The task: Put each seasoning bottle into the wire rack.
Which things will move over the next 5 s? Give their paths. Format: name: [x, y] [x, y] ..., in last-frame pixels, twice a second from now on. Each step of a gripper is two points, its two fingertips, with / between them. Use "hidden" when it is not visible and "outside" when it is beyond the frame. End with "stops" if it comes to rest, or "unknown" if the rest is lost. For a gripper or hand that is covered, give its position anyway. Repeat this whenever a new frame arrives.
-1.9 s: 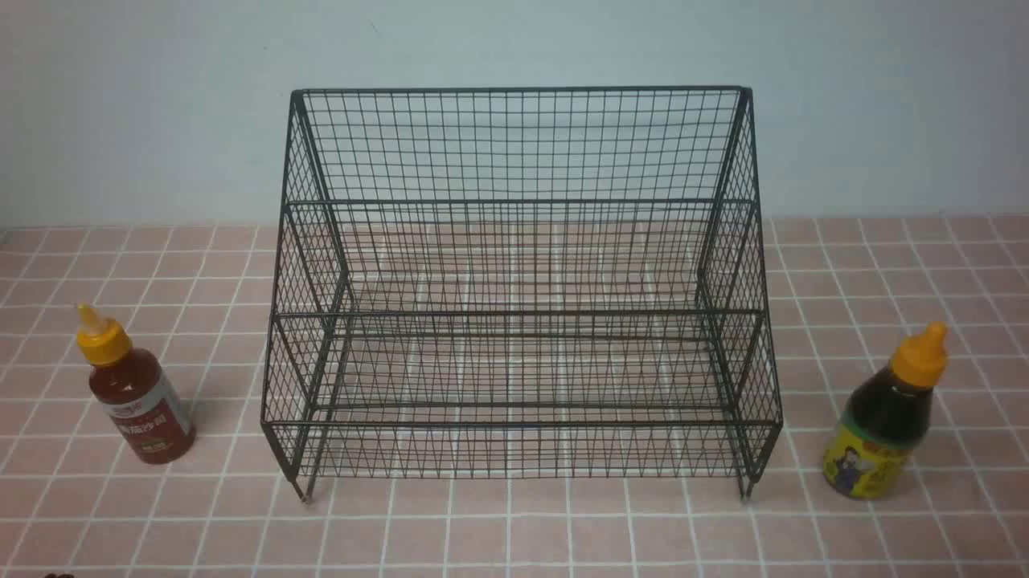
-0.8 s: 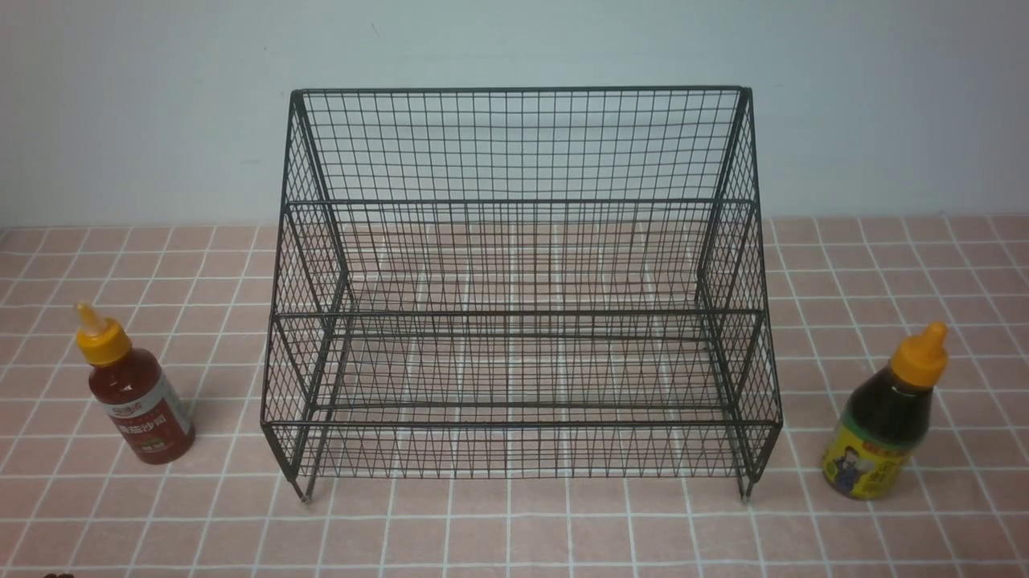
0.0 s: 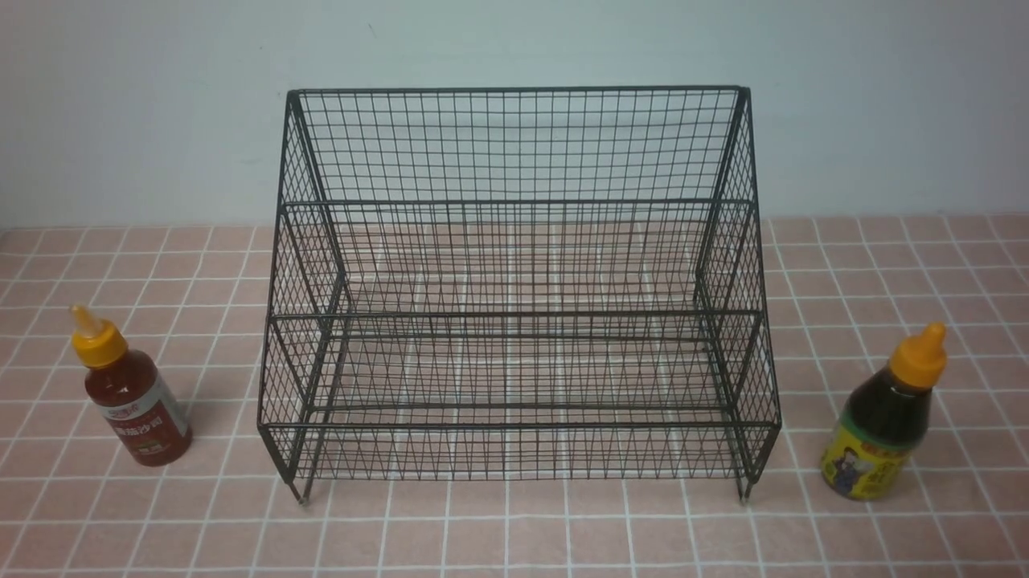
red sauce bottle: [135, 397] [135, 397] [135, 397] [134, 397] [121, 338] [188, 299] [325, 314] [376, 366] [380, 389] stops
robot's left gripper: outside outside [13, 282]/[87, 266] [44, 308]/[120, 286] [77, 284]/[116, 276] [73, 157]/[123, 164] [319, 214]/[358, 227] [370, 258]/[406, 269] [367, 300]/[402, 305] [336, 270]/[401, 278] [288, 290]/[289, 291]

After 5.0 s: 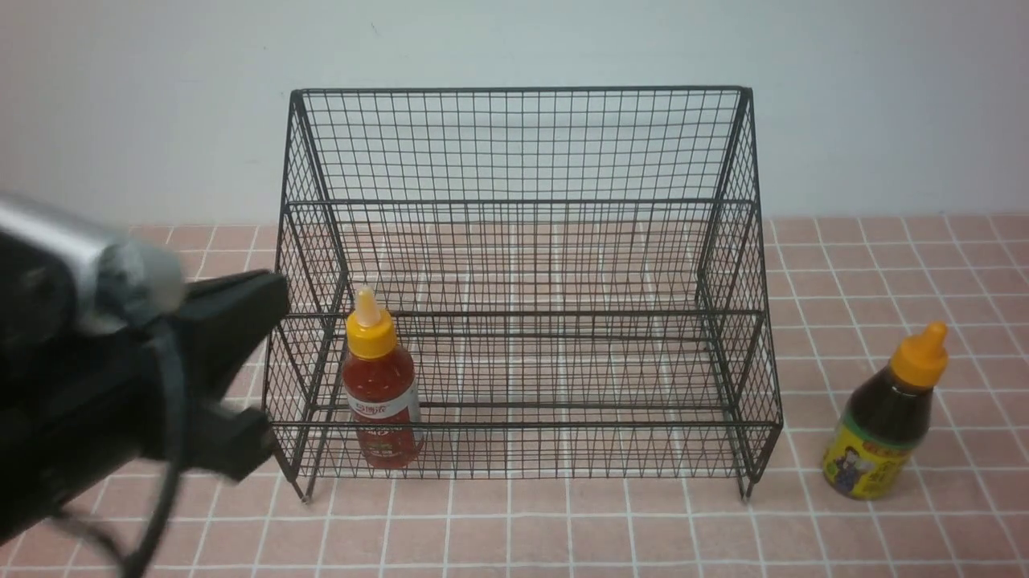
dark sauce bottle with yellow label: [883, 422] [883, 422] [883, 422] [883, 422] [883, 422] [883, 422] [928, 358] [986, 278] [891, 278] [796, 278] [722, 285]
robot's left gripper: [288, 290]/[289, 291] [164, 407]/[164, 407] outside outside outside outside stops
robot's right gripper: outside outside outside outside outside [977, 313]/outside [881, 347]/[927, 347] [1011, 180]/outside [860, 159]/[891, 144] [785, 148]/[809, 136] [663, 181]/[691, 160]

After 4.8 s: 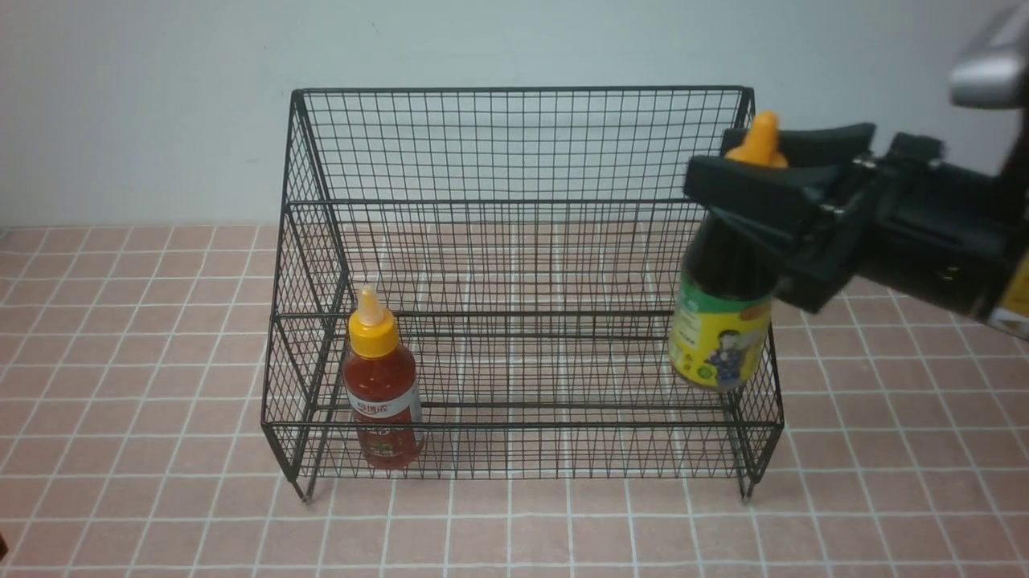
dark sauce bottle with yellow label: [732, 273] [704, 308] [682, 339] [675, 357] [668, 376] stops
robot's right gripper: [694, 166]/[720, 145] [640, 233]/[666, 214] [641, 258]/[667, 242] [635, 310]/[660, 294] [640, 275]/[680, 253] [1002, 28]/[1008, 26] outside outside outside stops

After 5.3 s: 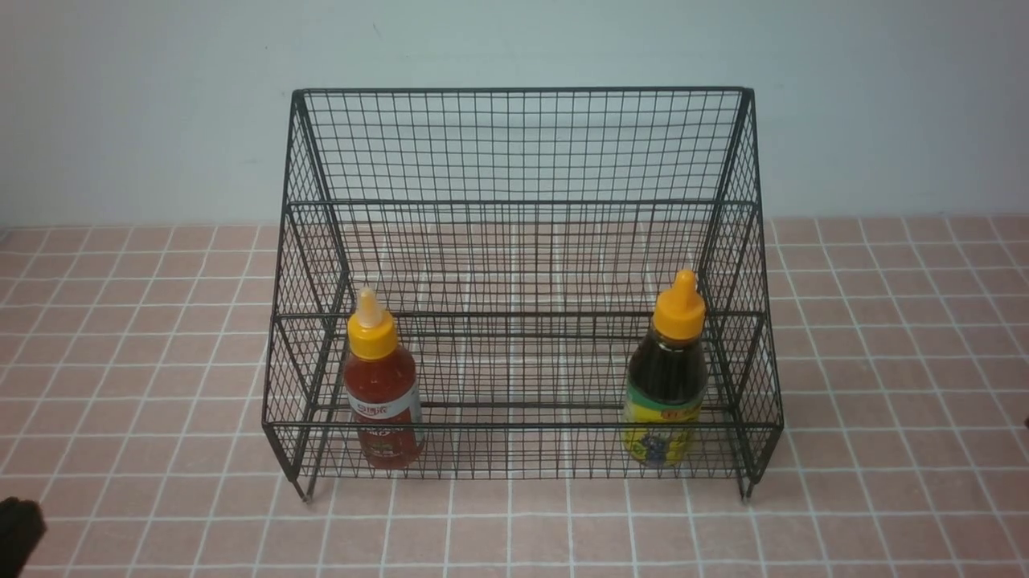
robot's left gripper: [27, 521]/[27, 521] outside outside outside outside stops

